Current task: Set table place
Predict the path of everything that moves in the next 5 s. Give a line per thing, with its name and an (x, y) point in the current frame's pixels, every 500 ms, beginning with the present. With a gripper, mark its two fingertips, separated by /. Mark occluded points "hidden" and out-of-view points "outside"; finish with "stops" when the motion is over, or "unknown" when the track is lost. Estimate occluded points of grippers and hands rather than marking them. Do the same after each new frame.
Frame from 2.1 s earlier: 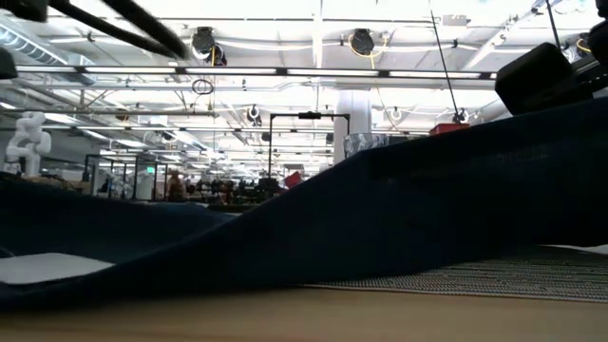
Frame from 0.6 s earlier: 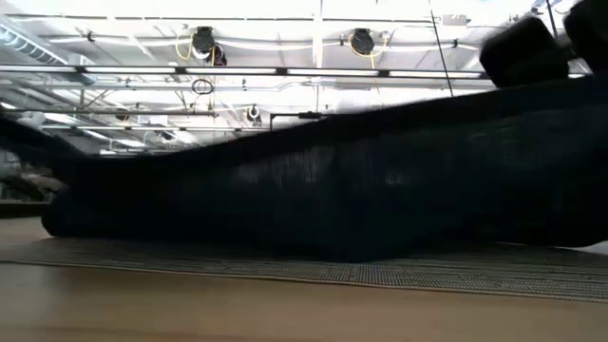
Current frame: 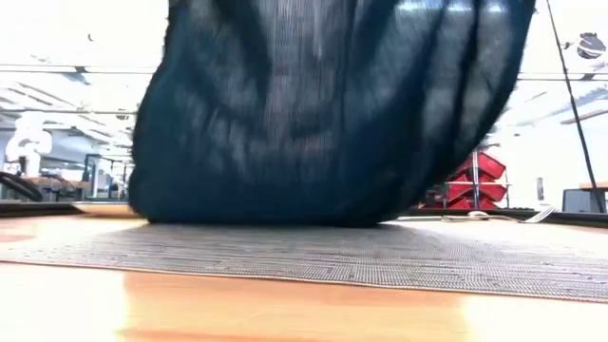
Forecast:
dark blue cloth napkin: (321, 103) (310, 73) (312, 40) (343, 34) (351, 40) (352, 28) (361, 54) (397, 66) (283, 73) (158, 80) (201, 134)
robot's left gripper: outside outside outside outside outside outside outside outside outside outside (302, 39)/(302, 40)

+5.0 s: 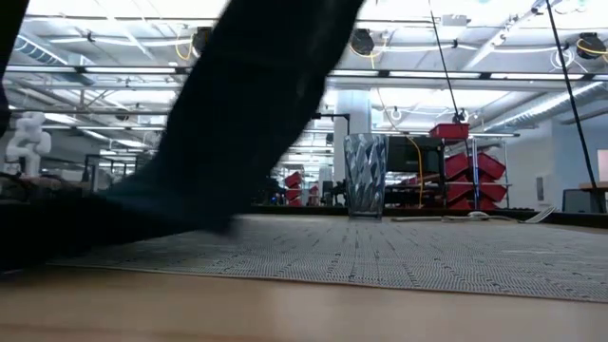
dark blue cloth napkin: (204, 138) (366, 190) (392, 213) (356, 237) (356, 237) (356, 237) (359, 237) (362, 237) (363, 234) (332, 195) (328, 195)
robot's left gripper: (305, 42)/(305, 42) (333, 67)/(333, 67) (356, 65)/(360, 69) (342, 53)/(347, 53) (267, 58)/(256, 54) (229, 132)/(210, 130) (159, 202)/(111, 210) (140, 294)/(82, 330) (157, 269)/(157, 270) (149, 93)/(149, 93) (148, 101)/(148, 101)
robot's right gripper: outside outside outside outside outside outside outside outside outside outside/(563, 62) outside/(549, 110)

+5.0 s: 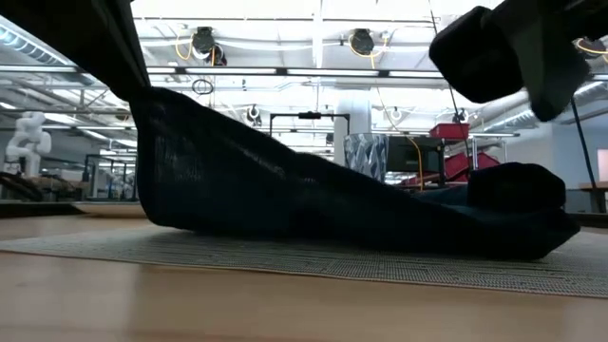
dark blue cloth napkin: (328, 195) (328, 195) (328, 192) (313, 198) (304, 203) (304, 203) (302, 199) (300, 195) (304, 200) (307, 203) (315, 189)
robot's left gripper: (148, 101)/(148, 101) (152, 101)/(152, 101) (152, 100)/(152, 100) (102, 117)/(102, 117) (74, 117)/(74, 117) (65, 118)/(65, 118) stops
robot's right gripper: outside/(549, 110) (588, 191)/(520, 198) (586, 242)/(534, 239) (550, 206)/(515, 203) (554, 207)/(522, 201) (529, 202)/(502, 195) (505, 196)/(484, 187) (499, 191)/(480, 180) (488, 153)/(473, 147) (502, 155)/(483, 150) (538, 204)/(514, 196)

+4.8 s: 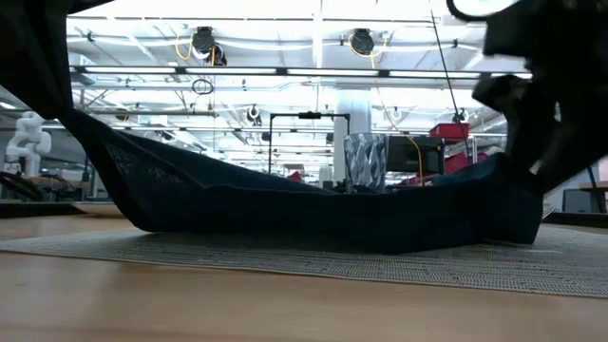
dark blue cloth napkin: (309, 203) (325, 169) (340, 134) (356, 100) (353, 97) (346, 84) (341, 69) (352, 76) (362, 83) (358, 90) (345, 98)
robot's left gripper: (61, 119)/(61, 119) (67, 119)/(67, 119) (102, 76)/(102, 76) outside outside outside outside outside outside outside outside
robot's right gripper: (529, 194)/(506, 187) (522, 196)/(518, 195) (553, 95)/(553, 95) outside outside outside outside outside outside outside outside

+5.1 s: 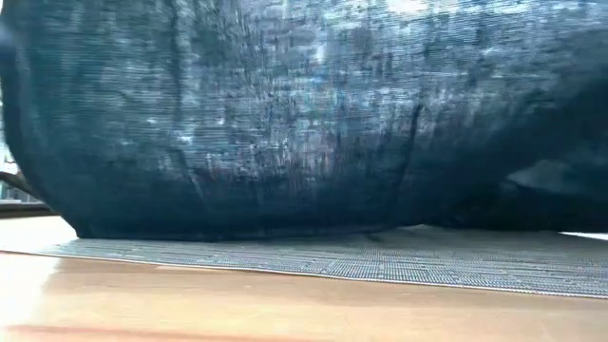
dark blue cloth napkin: (342, 100) (342, 114) (347, 152) (347, 195) (347, 211) (347, 213) (351, 214) (356, 228) (351, 232) stops
robot's left gripper: outside outside (172, 31)/(172, 31) (194, 113)/(194, 113) (217, 133)/(217, 133) (214, 136)/(214, 136) (201, 158)/(201, 158) (205, 154)/(205, 164) (215, 160)/(215, 171) (213, 166)/(207, 176) (208, 162)/(201, 172)
robot's right gripper: outside outside (580, 69)/(580, 69) (508, 126)/(508, 126) (495, 168)/(495, 168) (476, 162)/(476, 162) (476, 167)/(476, 167) (480, 172)/(477, 171) (490, 171)/(481, 166) outside/(591, 143) outside

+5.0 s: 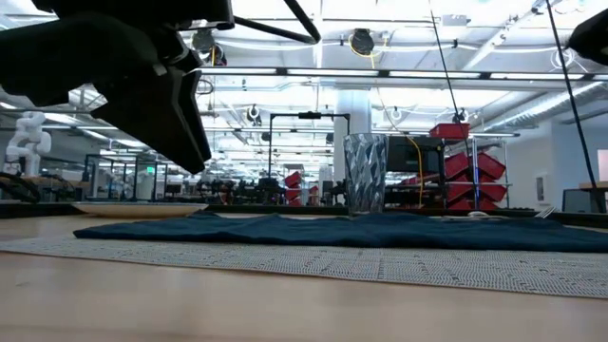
dark blue cloth napkin: (351, 232) (351, 232) (351, 232) (351, 232) (351, 232) (351, 232) (352, 232) (357, 232) (368, 232) (376, 231) (374, 230)
grey woven placemat: (344, 246) (344, 246) (344, 246) (344, 246) (344, 246) (344, 246) (344, 246) (347, 247) (355, 248) stops
robot's left gripper: (208, 162)/(201, 172) (213, 156)/(210, 161) (219, 157)/(218, 163) (220, 158)/(218, 164) (235, 162)/(243, 165) (249, 192)/(262, 193) (242, 213)/(259, 210) (245, 247)/(263, 250) (267, 249)/(268, 249) (295, 204)/(295, 204) (280, 202)/(280, 202)
robot's right gripper: outside outside outside outside outside (600, 115)/(575, 121) (598, 121)/(570, 123) (589, 118)/(560, 119) stops

